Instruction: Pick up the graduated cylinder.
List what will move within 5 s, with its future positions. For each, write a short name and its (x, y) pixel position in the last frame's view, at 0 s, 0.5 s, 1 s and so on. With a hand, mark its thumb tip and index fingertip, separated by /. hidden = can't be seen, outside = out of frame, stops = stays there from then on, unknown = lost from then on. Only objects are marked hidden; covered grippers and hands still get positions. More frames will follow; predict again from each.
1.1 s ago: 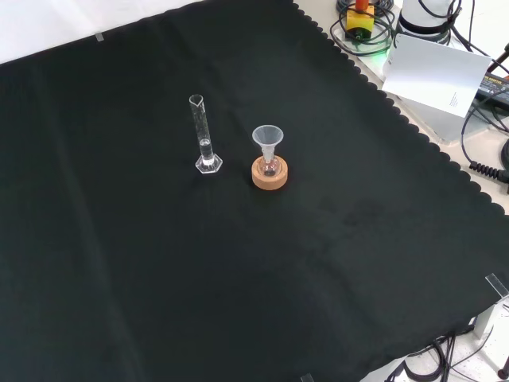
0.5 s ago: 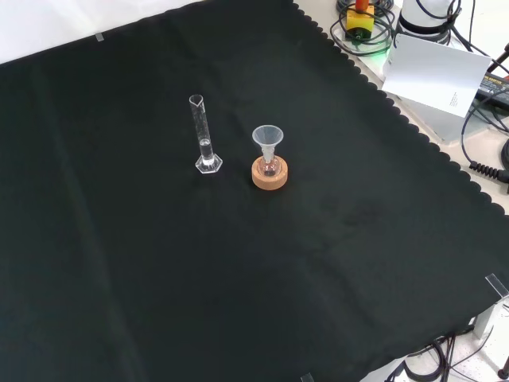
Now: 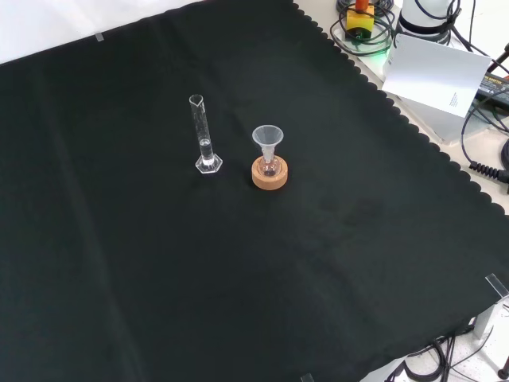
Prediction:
white and black robot hand: outside outside outside (204, 29)/(154, 22) (200, 26)/(147, 17) outside (201, 67)/(151, 61) (207, 81)/(156, 75) (212, 100)/(162, 94) (213, 111)/(165, 107) (216, 119)/(169, 116)

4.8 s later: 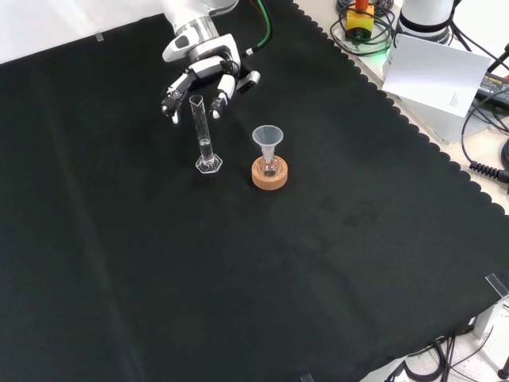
clear glass graduated cylinder: (204, 136) (204, 136) (204, 136) (204, 136) (204, 136) (204, 136) (203, 136) (202, 135) (202, 133) (200, 128) (201, 120)
white and black robot hand: (215, 116)/(167, 113) (218, 123)/(171, 121) (220, 128)/(174, 128) (219, 131)/(176, 132) (219, 133)/(179, 135) (218, 135)/(181, 137) (215, 135)/(182, 138) (214, 135)/(182, 138) (213, 134)/(185, 138) (210, 132)/(185, 135) (210, 127)/(187, 129)

